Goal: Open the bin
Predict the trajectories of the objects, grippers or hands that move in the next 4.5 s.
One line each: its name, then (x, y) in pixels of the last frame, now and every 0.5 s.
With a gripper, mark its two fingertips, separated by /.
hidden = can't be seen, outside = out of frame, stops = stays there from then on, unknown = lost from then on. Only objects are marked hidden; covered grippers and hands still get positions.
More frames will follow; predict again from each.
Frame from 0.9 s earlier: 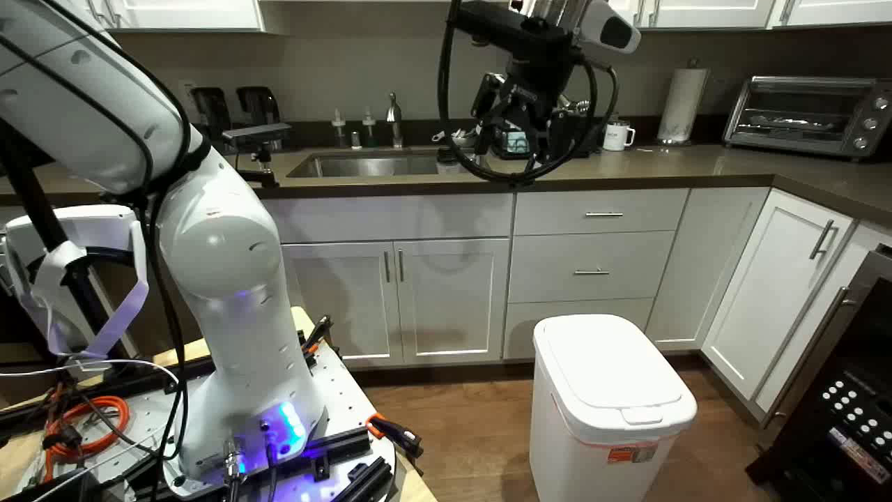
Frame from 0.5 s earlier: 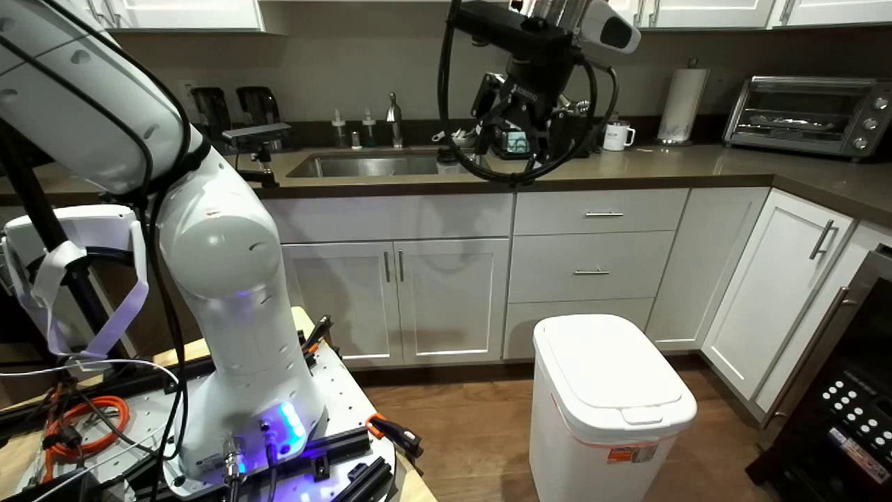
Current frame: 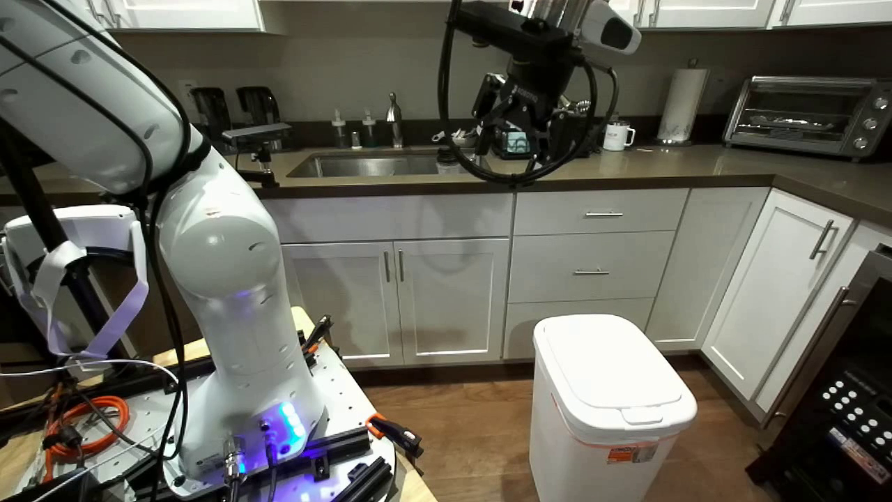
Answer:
white bin lid: (608, 361) (608, 361) (608, 361) (608, 361) (608, 361) (608, 361) (608, 361) (600, 336) (589, 291) (592, 291)
gripper: (525, 186)/(484, 157) (579, 253)/(534, 223) (606, 328)/(564, 295) (623, 372)/(585, 338) (621, 395)/(583, 365) (634, 414)/(595, 390) (651, 418)/(628, 406) (653, 426)/(651, 425) (668, 434)/(667, 433) (676, 384)/(662, 374)

